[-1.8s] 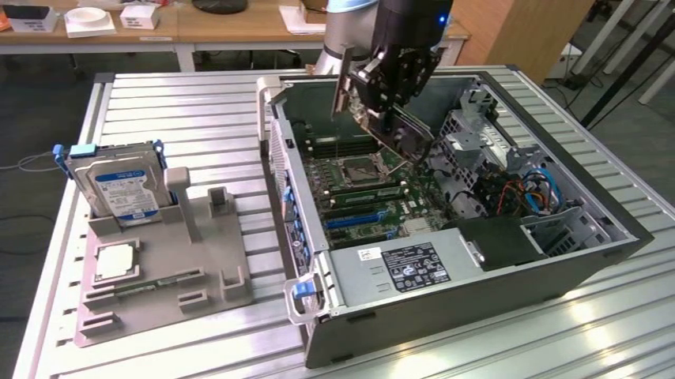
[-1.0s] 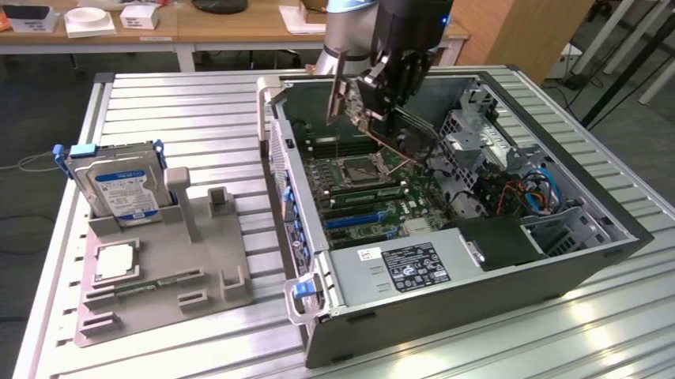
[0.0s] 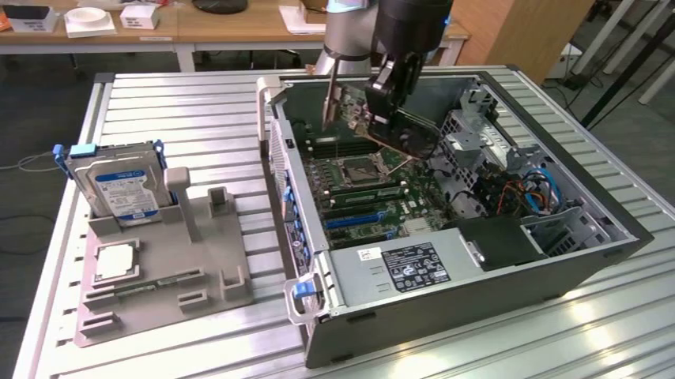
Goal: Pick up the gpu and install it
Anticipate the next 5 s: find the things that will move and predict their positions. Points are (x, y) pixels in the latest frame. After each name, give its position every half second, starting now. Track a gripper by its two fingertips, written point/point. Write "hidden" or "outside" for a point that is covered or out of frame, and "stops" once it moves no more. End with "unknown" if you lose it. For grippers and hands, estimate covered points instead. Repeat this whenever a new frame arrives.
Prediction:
gripper: (386, 130)/(380, 137) (386, 130)/(381, 138) (385, 131)/(381, 139) (385, 131)/(382, 139) (384, 131)/(383, 140) (383, 132)/(383, 141) (383, 132)/(384, 141) (382, 132)/(384, 141) (382, 132)/(385, 141) (382, 133)/(386, 143) (386, 139)/(390, 148)

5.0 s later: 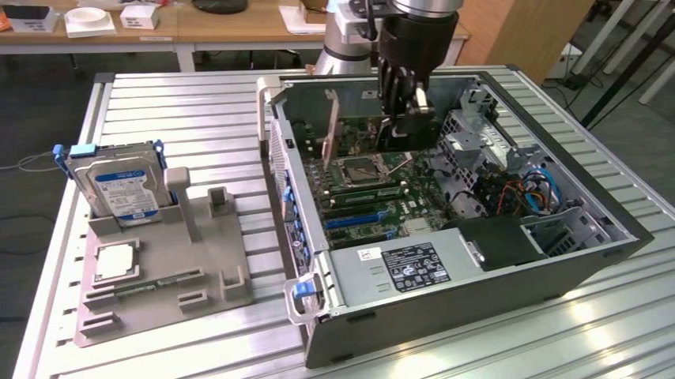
graphics card: (380, 136) (381, 138) (381, 138) (381, 139) (381, 140) (382, 143) (380, 145) (379, 147) (379, 150) (379, 153) (379, 156)
gripper: (386, 139)/(390, 148) (386, 140)/(391, 150) (386, 140)/(391, 150) (387, 141)/(391, 151) (387, 143)/(391, 152) (388, 145)/(392, 154) (387, 147)/(391, 156) (385, 149)/(389, 158) (385, 151)/(389, 161) (385, 154)/(389, 163) (384, 157)/(388, 167)

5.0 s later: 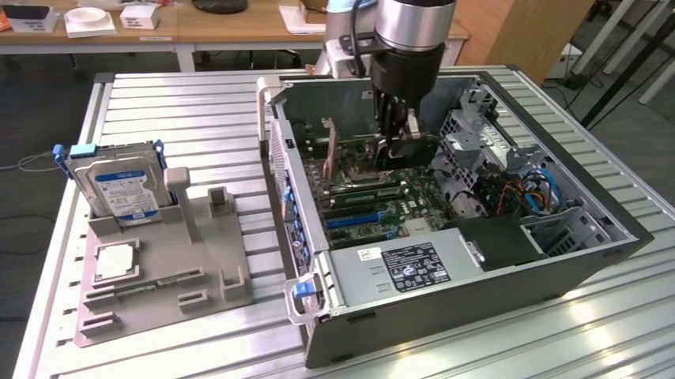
graphics card: (379, 156) (377, 160) (376, 163) (374, 167) (373, 171) (371, 174) (369, 177) (368, 178) stops
gripper: (384, 157)/(388, 167) (382, 161)/(386, 171) (381, 165)/(385, 174) (379, 168)/(383, 178) (377, 172)/(381, 181) (376, 176)/(379, 185) (374, 179)/(377, 189) (372, 180)/(376, 190) stops

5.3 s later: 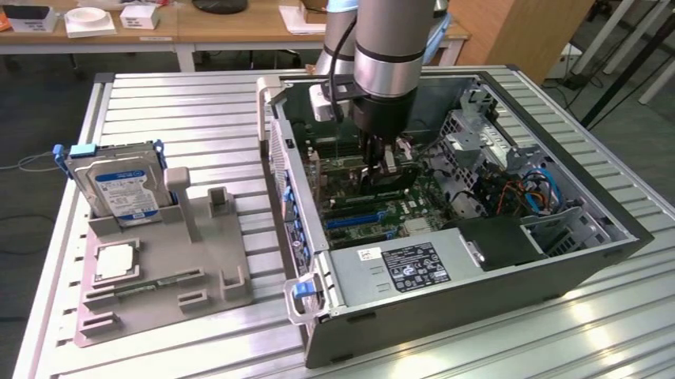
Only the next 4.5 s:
graphics card: (365, 182) (365, 184) (365, 186) (365, 189) (365, 191) (365, 194) (365, 196) stops
gripper: (368, 182)/(371, 192) (368, 184)/(372, 194) (367, 186)/(371, 195) (367, 189)/(370, 198) (367, 192)/(370, 201) (366, 194)/(370, 204) (366, 197)/(370, 206) stops

